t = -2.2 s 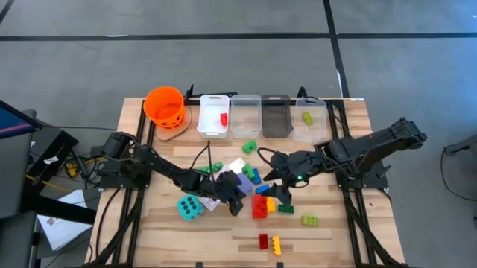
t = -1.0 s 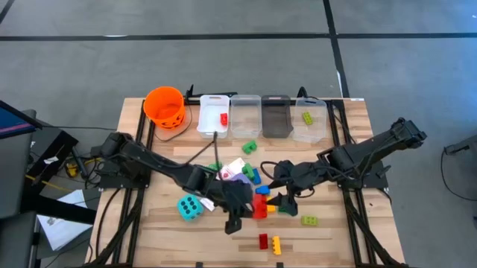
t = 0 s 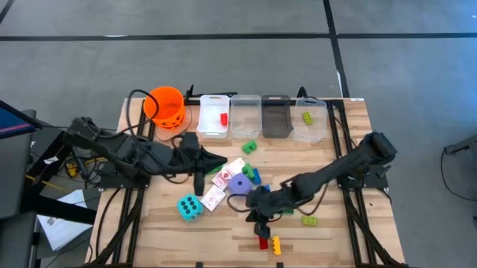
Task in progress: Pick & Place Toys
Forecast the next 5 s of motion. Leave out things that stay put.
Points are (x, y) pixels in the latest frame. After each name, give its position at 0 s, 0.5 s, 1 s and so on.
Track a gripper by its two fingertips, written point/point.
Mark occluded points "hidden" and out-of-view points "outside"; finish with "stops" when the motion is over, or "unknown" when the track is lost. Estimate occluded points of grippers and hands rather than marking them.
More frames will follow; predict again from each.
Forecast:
large red brick: (259, 206) (260, 201) (260, 196) (262, 184) (267, 162) (271, 149) stops
blue brick: (256, 176) (256, 175) (257, 173) (257, 168) (256, 158) stops
rounded blue brick: (262, 189) (265, 185) (268, 182) (269, 179) hidden (281, 165) stops
robot's left gripper: (227, 160)/(227, 160) (233, 166)/(233, 166) (232, 166)/(232, 166) (232, 166)/(232, 166) (232, 166)/(232, 166) (232, 166)/(232, 166) (233, 163)/(233, 163) (233, 153)/(233, 153) (235, 172)/(235, 172) (232, 193)/(232, 193) (228, 189)/(228, 189)
robot's right gripper: (247, 223)/(247, 222) (256, 227)/(256, 227) (257, 221)/(257, 221) (263, 201)/(263, 201) (270, 174)/(270, 174) (268, 168)/(268, 168) (263, 185)/(263, 185) (273, 186)/(273, 186) (273, 187)/(272, 184) (273, 194)/(270, 186) (272, 192)/(270, 184)

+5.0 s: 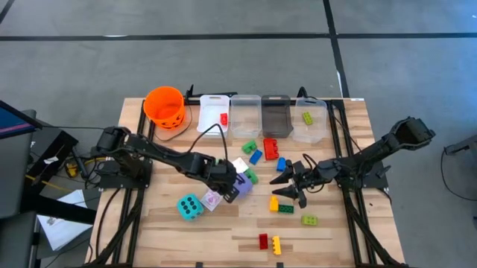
purple die: (241, 185) (241, 185) (242, 185) (245, 183) (248, 181) stops
small green brick: (250, 176) (252, 176) (252, 176) (256, 174) (259, 172) stops
robot's left gripper: (228, 189)/(228, 189) (229, 182)/(229, 182) (227, 188)/(227, 188) (230, 184)/(230, 184) (237, 180)/(237, 180) (232, 183)/(232, 183) (229, 198)/(229, 198) (225, 212)/(225, 212) (220, 222)/(220, 222) (229, 205)/(229, 205) (231, 192)/(231, 192)
robot's right gripper: (272, 192)/(270, 184) (272, 192)/(270, 184) (271, 189)/(269, 181) (271, 189)/(269, 181) (270, 188)/(269, 181) (271, 190)/(270, 181) (269, 182)/(268, 167) (269, 177)/(272, 168) (272, 186)/(273, 173) (276, 191)/(273, 174) (269, 178)/(270, 160)

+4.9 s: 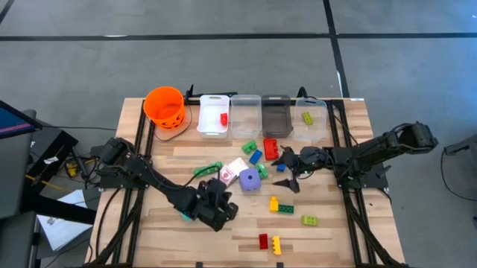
robot's left gripper: (231, 193)/(231, 193) (233, 183)/(233, 183) (235, 176)/(235, 176) (236, 176)/(236, 176) (237, 176)/(237, 176) (238, 176)/(238, 176) (239, 176)/(239, 176) (239, 177)/(239, 177) (240, 182)/(240, 182) stops
robot's right gripper: (272, 182)/(271, 165) (266, 170)/(267, 152) (261, 179)/(261, 160) (262, 187)/(259, 168) (258, 186)/(255, 167) (258, 187)/(255, 168) (258, 186)/(256, 167) (258, 188)/(254, 169) stops

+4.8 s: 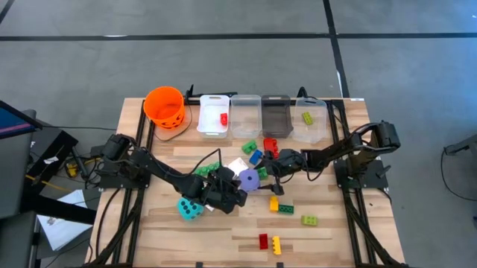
purple die: (249, 180) (246, 179) (243, 178) (233, 161) (225, 136) (238, 98) (241, 103) (245, 112) (243, 114) stops
robot's left gripper: (240, 182)/(240, 182) (240, 182)/(240, 182) (240, 182)/(240, 182) (236, 170)/(236, 170) (211, 151)/(211, 151) (206, 136)/(206, 136) (209, 132)/(209, 132) (209, 133)/(209, 133) (209, 138)/(209, 138) (197, 163)/(197, 163) (176, 201)/(176, 201)
robot's right gripper: (257, 188)/(254, 170) (255, 188)/(252, 170) (250, 184)/(248, 169) (246, 178)/(245, 164) (227, 141)/(229, 127) (242, 103)/(250, 93) (243, 107)/(251, 98) (243, 111)/(253, 100) (240, 111)/(247, 97) (228, 141)/(234, 122) (233, 190)/(237, 166)

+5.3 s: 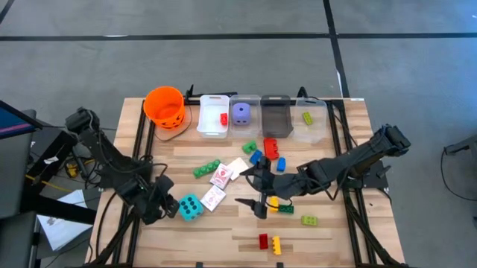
turquoise die: (190, 207) (210, 213) (219, 223) (224, 231) (224, 231) (224, 231) (224, 231) (224, 231) (224, 231) (225, 229) (230, 218)
pale purple card deck: (213, 198) (217, 198) (218, 198) (218, 199) (216, 197) (206, 189) (194, 180) stops
robot's left gripper: (176, 201)/(176, 201) (203, 203)/(203, 203) (219, 191)/(219, 191) (216, 199)/(216, 199) (217, 205)/(217, 205) (198, 192)/(198, 192) (205, 194)/(205, 194) (216, 233)/(216, 233) (219, 258)/(219, 258) (222, 251)/(222, 251) (228, 229)/(228, 229)

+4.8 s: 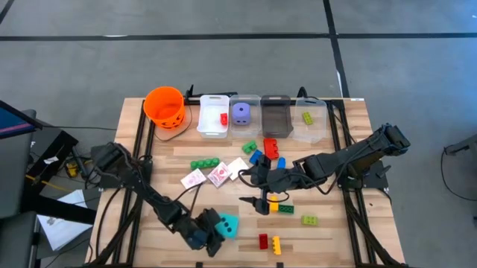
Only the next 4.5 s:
turquoise die: (227, 226) (237, 203) (238, 200) (238, 200) (238, 200) (238, 200) (237, 201) (236, 202) (234, 205) (238, 199)
robot's left gripper: (224, 238)/(224, 238) (234, 214)/(234, 214) (241, 220)/(241, 220) (250, 213)/(250, 213) (237, 186)/(237, 186) (236, 179)/(236, 179) (240, 183)/(240, 183) (239, 188)/(239, 188) (228, 193)/(228, 193) (219, 176)/(219, 176)
robot's right gripper: (240, 199)/(242, 175) (242, 201)/(244, 178) (247, 201)/(249, 178) (247, 200)/(249, 177) (248, 200)/(250, 177) (248, 200)/(250, 177) (247, 198)/(250, 176) (247, 198)/(250, 176) (250, 199)/(253, 176) (251, 200)/(254, 177)

